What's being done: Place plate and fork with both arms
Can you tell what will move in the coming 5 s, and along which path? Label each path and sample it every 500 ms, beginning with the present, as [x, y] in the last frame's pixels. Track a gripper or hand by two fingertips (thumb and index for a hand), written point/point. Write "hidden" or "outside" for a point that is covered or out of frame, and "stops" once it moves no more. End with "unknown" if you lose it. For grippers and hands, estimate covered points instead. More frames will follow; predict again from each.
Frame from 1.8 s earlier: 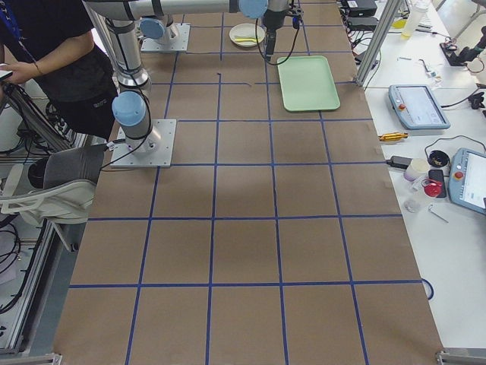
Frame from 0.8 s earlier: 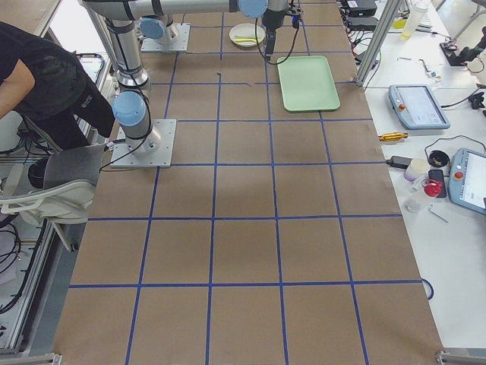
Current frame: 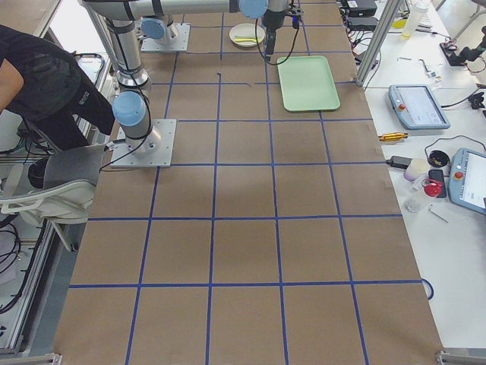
white round plate: [247, 34] [247, 34] [247, 34] [247, 34] [247, 34] [247, 34] [255, 27] [270, 25] [296, 36] [303, 58] [309, 76]
yellow plastic fork: [246, 40] [246, 40] [246, 40] [246, 40] [246, 40] [246, 40] [254, 32] [269, 30] [293, 42] [302, 64] [307, 82]
pale green spoon: [245, 35] [245, 35] [245, 35] [245, 35] [245, 35] [245, 35] hidden hidden [292, 37] [300, 59] [305, 76]
robot's left gripper: outside/[260, 4] outside [253, 4]/[254, 9] [248, 17]/[249, 21] [246, 24]/[246, 27] [246, 26]/[246, 27] [252, 19]/[252, 20] [266, 14]/[266, 14] [292, 28]/[292, 28] [303, 56]/[304, 56] [302, 65]/[302, 65]

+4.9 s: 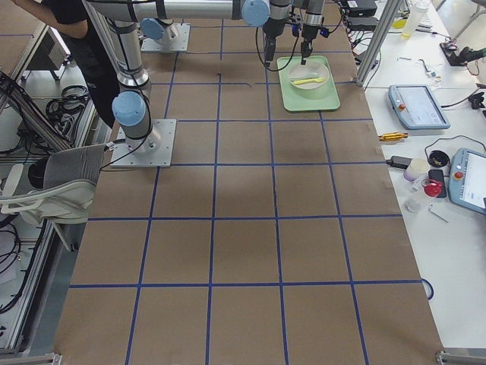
person's right hand: outside outside outside [74, 11]/[76, 20] [79, 7]/[82, 13] [77, 14]/[81, 18] [71, 29]/[75, 32] [67, 36]/[72, 38] [65, 39]/[70, 42] stops
robot's left gripper: [302, 64]/[302, 64] [302, 67]/[302, 68] [302, 51]/[305, 56] [290, 20]/[293, 28] [282, 11]/[284, 21] stops
robot's right gripper: [267, 52]/[266, 66] [268, 52]/[268, 66] [285, 58]/[285, 73] [307, 64]/[308, 77] [311, 77]/[311, 82] [308, 82]/[308, 87] [305, 84]/[306, 89] [304, 86]/[305, 91] [305, 86]/[305, 89] [310, 75]/[310, 78] [310, 86]/[310, 89]

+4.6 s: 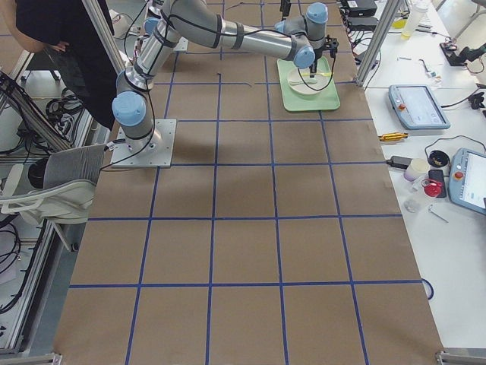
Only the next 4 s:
yellow plastic fork: [314, 75] [312, 90] [308, 99] stops
robot's left gripper: [281, 12]/[283, 22] [282, 12]/[283, 22] [281, 12]/[283, 22] [282, 10]/[284, 19] [275, 1]/[278, 11] outside/[270, 7] outside/[267, 5] outside/[267, 0] outside/[264, 1]
robot's right gripper: [312, 75]/[312, 77] [309, 88]/[309, 91] [304, 98]/[304, 101] [304, 90]/[305, 101] [292, 70]/[294, 83] [274, 56]/[276, 70] [266, 50]/[267, 64] [262, 46]/[263, 60] [262, 44]/[263, 58]

